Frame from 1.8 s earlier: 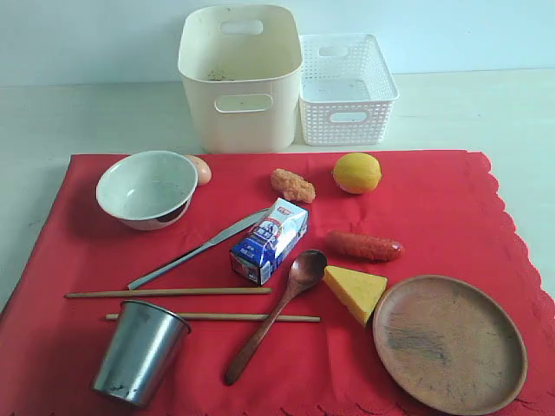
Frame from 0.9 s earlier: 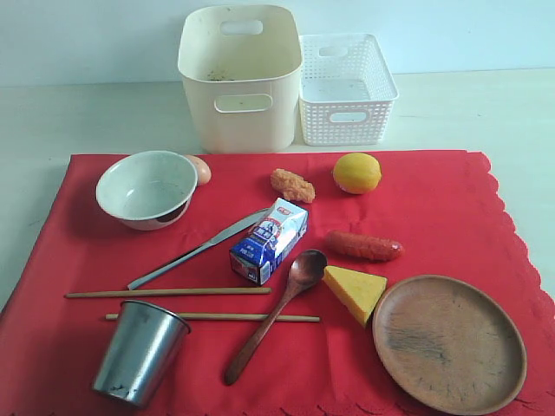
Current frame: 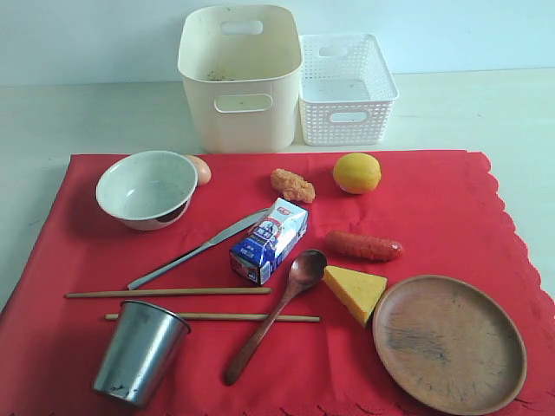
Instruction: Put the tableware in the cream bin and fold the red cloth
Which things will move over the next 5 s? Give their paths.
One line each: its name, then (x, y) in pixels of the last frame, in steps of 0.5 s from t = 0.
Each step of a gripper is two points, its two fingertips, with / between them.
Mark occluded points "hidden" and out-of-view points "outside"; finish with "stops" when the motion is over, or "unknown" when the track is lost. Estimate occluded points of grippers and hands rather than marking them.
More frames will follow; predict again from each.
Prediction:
yellow lemon: (356, 172) (356, 172) (356, 172) (356, 172) (356, 172) (356, 172) (356, 172) (356, 172) (359, 165) hidden (338, 27)
robot's right gripper: outside outside outside (552, 93)/(552, 93) (365, 152)/(414, 141) (335, 169)/(383, 148) (333, 185)/(371, 165) (333, 185)/(370, 165) (335, 185)/(373, 164) (337, 139)/(379, 118) (321, 62)/(367, 41)

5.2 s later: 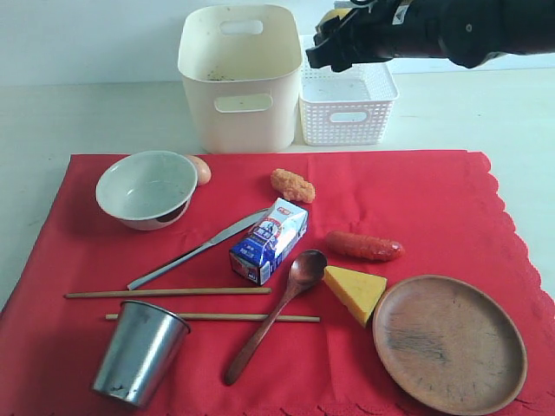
yellow lemon: (338, 27) (343, 47) (346, 59) (349, 77) (346, 92) (334, 89) stops
robot's right gripper: (318, 43)/(363, 23) (323, 63)/(364, 48) (328, 79)/(368, 68) (328, 79)/(368, 68) (325, 77)/(371, 65) (338, 44)/(389, 31) (345, 89)/(345, 89) (369, 208)/(369, 208) (350, 254)/(372, 232) (352, 269)/(371, 246) (353, 266)/(370, 247)

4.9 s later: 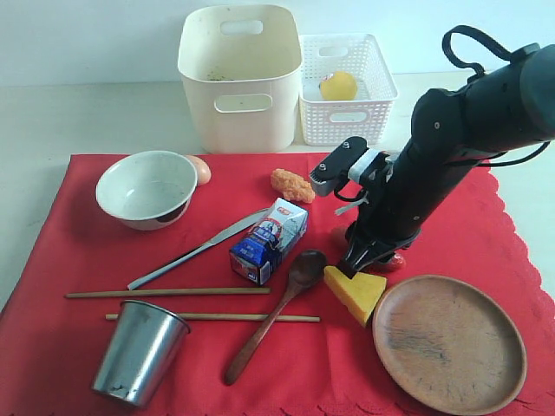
red sausage: (369, 249) (368, 203) (345, 80) (351, 21) (350, 67) (343, 81) (335, 95) (329, 107) (329, 107) (329, 107) hidden
robot's right gripper: (353, 266)/(369, 247) (351, 222)/(369, 202) (329, 94)/(355, 77) (327, 20)/(357, 6) (333, 75)/(355, 69) (332, 78)/(355, 73) (331, 79)/(355, 73) (326, 80)/(361, 71) (322, 55)/(359, 48) (343, 53)/(347, 52) (290, 141)/(290, 141)

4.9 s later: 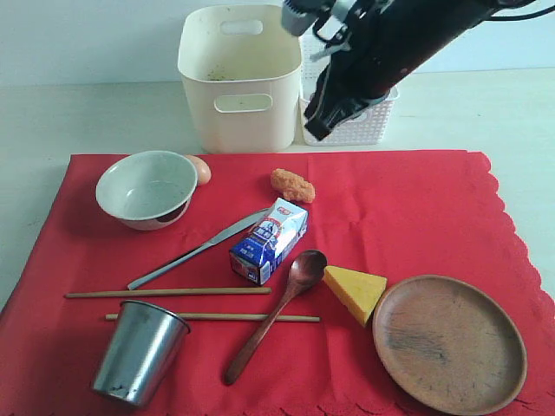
blue and white milk carton: (269, 241) (268, 241) (267, 241) (267, 241) (273, 242) (274, 242) (259, 167) (305, 65) (341, 30) (358, 42) (363, 56)
robot's right gripper: (307, 121)/(307, 121) (256, 198)/(255, 180) (285, 235)/(271, 184) (268, 259)/(251, 210) (273, 270)/(255, 225) (272, 268)/(256, 227) (254, 214)/(246, 167) (270, 68)/(292, 21) (317, 14)/outside (340, 40)/(379, 28) (341, 53)/(380, 43)

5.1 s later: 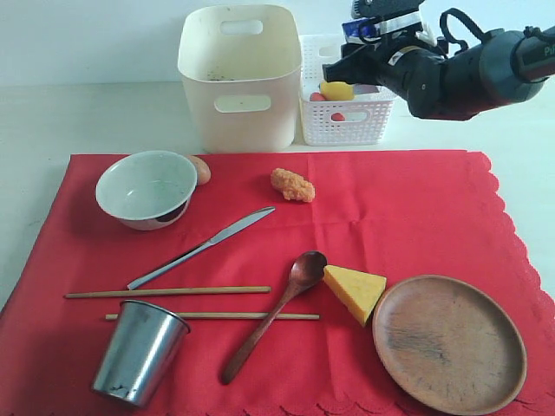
blue and white milk carton: (364, 56) (365, 55) (346, 95) (335, 95) (330, 94) hidden hidden (330, 94) (330, 94) (330, 94) hidden
fried chicken nugget: (292, 185) (292, 185) (292, 185) (292, 185) (292, 185) (292, 185) (292, 185) (292, 185) (292, 185) (294, 185) (294, 168)
robot's right gripper: (343, 52)/(382, 42) (345, 51)/(384, 42) (343, 46)/(389, 36) (343, 16)/(391, 6) (336, 53)/(336, 53) (297, 137)/(306, 131) (258, 183)/(292, 161) (265, 192)/(295, 165) (270, 198)/(295, 174) (273, 195)/(294, 176) (270, 175)/(292, 156)

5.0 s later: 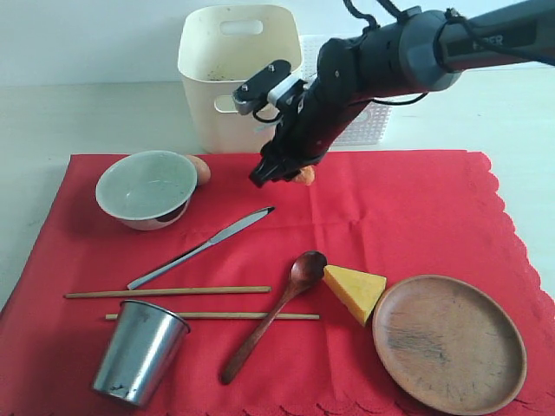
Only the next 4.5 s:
fried chicken nugget: (294, 168) (286, 96) (318, 49) hidden hidden (362, 110) (362, 110) hidden hidden hidden
white ceramic bowl: (147, 190) (147, 190) (147, 190) (147, 190) (147, 190) (147, 190) (147, 190) (141, 191) (130, 192) (120, 194)
robot's right gripper: (270, 175)/(292, 156) (257, 97)/(285, 78) (295, 35)/(326, 20) (311, 63)/(340, 51) (313, 61)/(342, 52) (305, 66)/(350, 53) (305, 63)/(350, 45) (230, 152)/(257, 118) (205, 177)/(229, 142) (180, 179)/(207, 147)

